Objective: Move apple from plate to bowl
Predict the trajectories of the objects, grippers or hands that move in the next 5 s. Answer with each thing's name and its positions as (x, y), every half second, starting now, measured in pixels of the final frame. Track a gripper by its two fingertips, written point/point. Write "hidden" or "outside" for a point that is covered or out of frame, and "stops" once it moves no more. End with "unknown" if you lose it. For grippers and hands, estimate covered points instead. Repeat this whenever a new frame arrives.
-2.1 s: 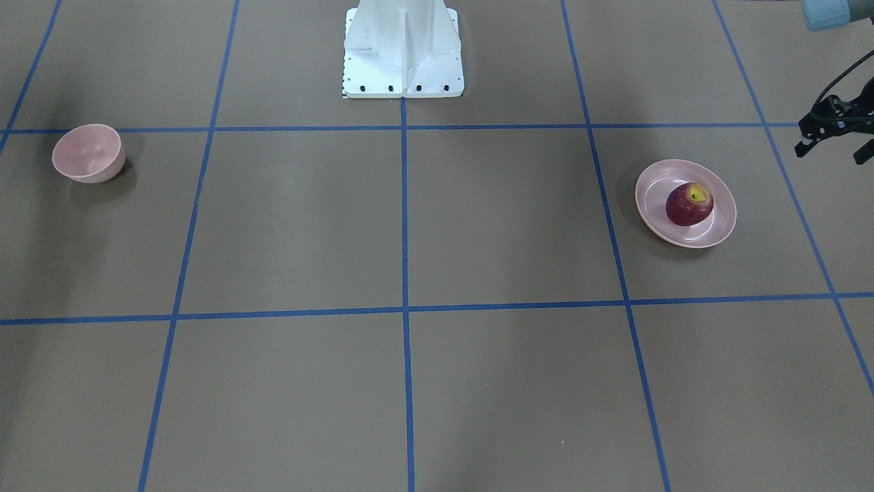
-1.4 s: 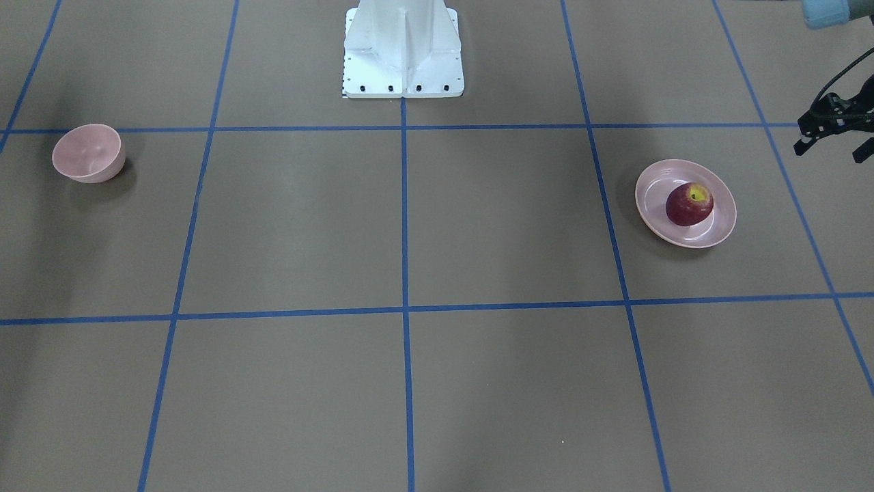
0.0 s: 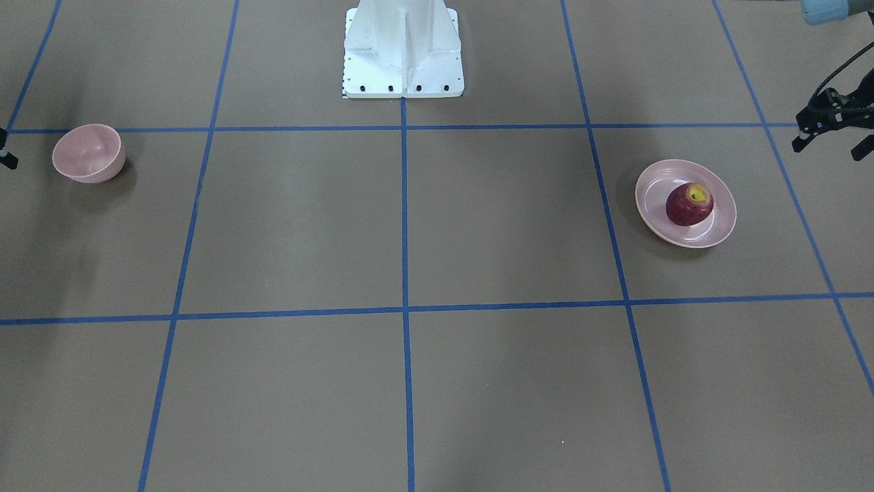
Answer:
small pink bowl: (89, 153) (89, 153) (89, 153) (91, 153) (102, 153) (165, 172) (295, 217) (357, 242) (391, 258) (412, 269) (412, 271)
robot's right gripper: (9, 171)/outside (47, 156)/outside (62, 160)/(14, 177) (82, 162)/(42, 175) (73, 169)/(64, 172) (112, 180)/(110, 181) (256, 224)/(254, 224) (354, 255)/(352, 255) (374, 269)/(372, 268) (381, 270)/(379, 270) (389, 257)/(358, 258)

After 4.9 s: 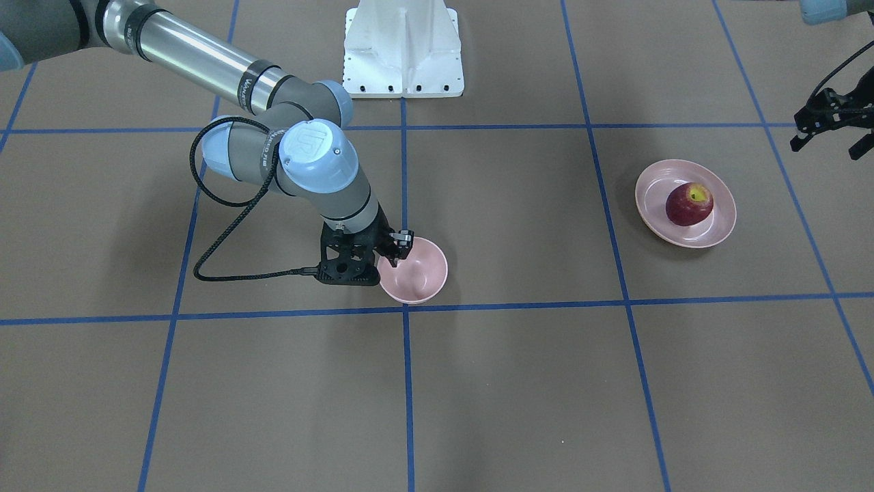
red apple: (690, 204) (690, 204) (690, 204) (690, 204) (690, 204) (679, 203) (655, 203) (632, 202) (555, 209) (440, 221) (419, 235)
robot's left gripper: (849, 156)/(795, 149) (810, 163)/(759, 157) (737, 181)/(688, 174) (720, 194)/(672, 185) (720, 209)/(673, 198) (715, 213)/(670, 202) (702, 213)/(664, 203) (676, 208)/(639, 198) (579, 197)/(534, 191) (459, 218)/(415, 214) (425, 249)/(382, 245)
robot's right gripper: (391, 264)/(372, 264) (304, 239)/(255, 239) (130, 205)/(78, 209) (27, 192)/outside (19, 191)/outside (20, 192)/outside (25, 193)/outside (28, 193)/outside stops

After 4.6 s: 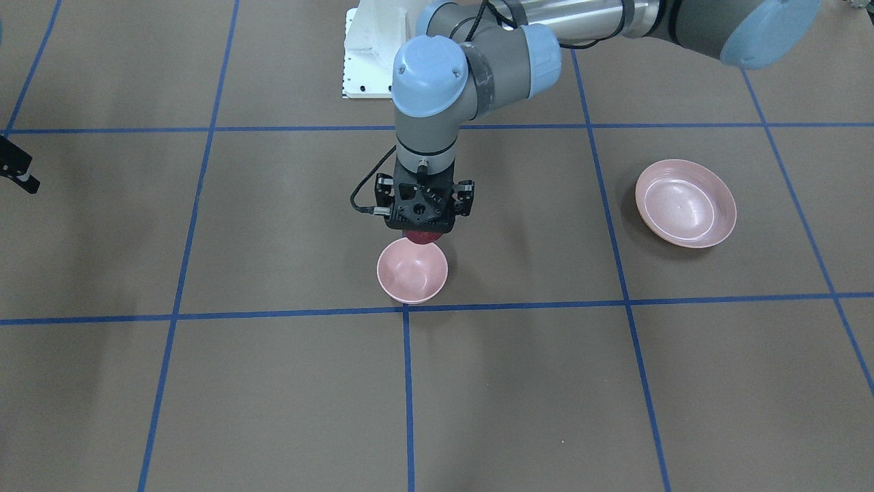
red apple: (423, 223) (418, 238) (413, 252) (408, 266) (407, 273) stops
robot's left gripper: (448, 224)/(404, 220) (425, 250)/(382, 246) (428, 255)/(385, 252) (432, 267)/(389, 264) (435, 271)/(383, 269) (458, 253)/(407, 248) (594, 213)/(541, 200) (773, 202)/(716, 190) (828, 199)/(775, 192) stops
robot's right gripper: (31, 193)/outside (32, 194)/outside (33, 195)/outside (34, 196)/outside (36, 197)/outside (37, 198)/outside (36, 199)/outside (31, 201)/outside outside outside outside

